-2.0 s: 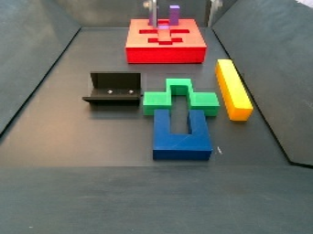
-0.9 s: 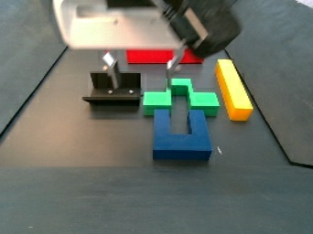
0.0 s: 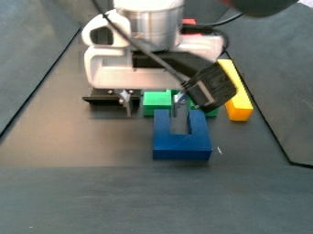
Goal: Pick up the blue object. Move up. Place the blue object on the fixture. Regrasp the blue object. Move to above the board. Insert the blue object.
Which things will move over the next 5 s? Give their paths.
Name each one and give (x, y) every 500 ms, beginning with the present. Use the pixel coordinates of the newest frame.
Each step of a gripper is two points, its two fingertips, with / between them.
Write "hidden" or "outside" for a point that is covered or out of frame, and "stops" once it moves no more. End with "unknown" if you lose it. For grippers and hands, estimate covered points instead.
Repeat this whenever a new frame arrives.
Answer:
blue U-shaped block: (181, 136) (181, 136) (177, 136) (176, 137) (174, 136) (171, 128) (169, 120) (155, 110) (125, 91) (108, 64) (97, 53)
gripper: (131, 111)/(172, 113) (135, 120)/(174, 120) (147, 118)/(165, 118) (148, 118)/(165, 118) (145, 118)/(162, 118) (142, 115)/(159, 116) (141, 100)/(160, 100) (127, 88)/(146, 90) (104, 65)/(123, 69) (87, 41)/(105, 46) (72, 28)/(91, 32)

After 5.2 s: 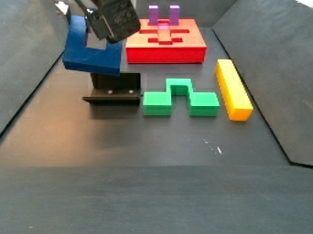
blue U-shaped block: (93, 48) (100, 54) (106, 60) (112, 67) (113, 74) (113, 77) stops
gripper: (68, 24)/(87, 28) (70, 39)/(89, 41) (84, 39)/(101, 41) (90, 45)/(106, 48) (91, 55)/(107, 57) (82, 53)/(116, 59) (74, 49)/(111, 55) (57, 33)/(97, 32) (50, 21)/(91, 17) (51, 21)/(89, 17) (77, 44)/(108, 41)

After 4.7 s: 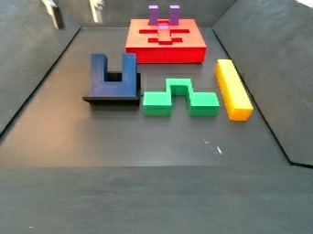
gripper: (60, 28)/(95, 23) (77, 40)/(107, 40) (68, 16)/(104, 23) (62, 24)/(100, 31) (65, 41)/(103, 45) (73, 51)/(111, 53) (77, 57)/(114, 59) (81, 61)/(117, 64) (81, 62)/(117, 66) (88, 63)/(110, 66) (90, 63)/(106, 64)

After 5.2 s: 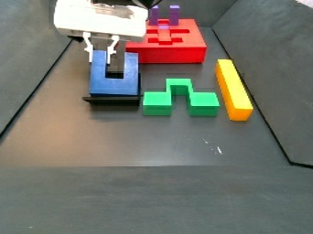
blue U-shaped block: (114, 75) (116, 74) (108, 38) (100, 1) hidden hidden hidden hidden hidden (158, 2) (159, 7)
gripper: (91, 63)/(107, 64) (93, 61)/(109, 62) (89, 51)/(106, 52) outside outside outside outside outside outside outside outside

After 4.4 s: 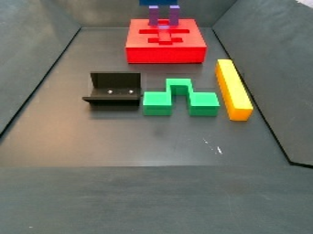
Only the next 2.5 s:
blue U-shaped block: (158, 0) (159, 6) (159, 11) (162, 16) (168, 21) (169, 24)
gripper: outside outside outside (138, 6)/(152, 7) (150, 10)/(163, 11) (145, 11)/(158, 11)

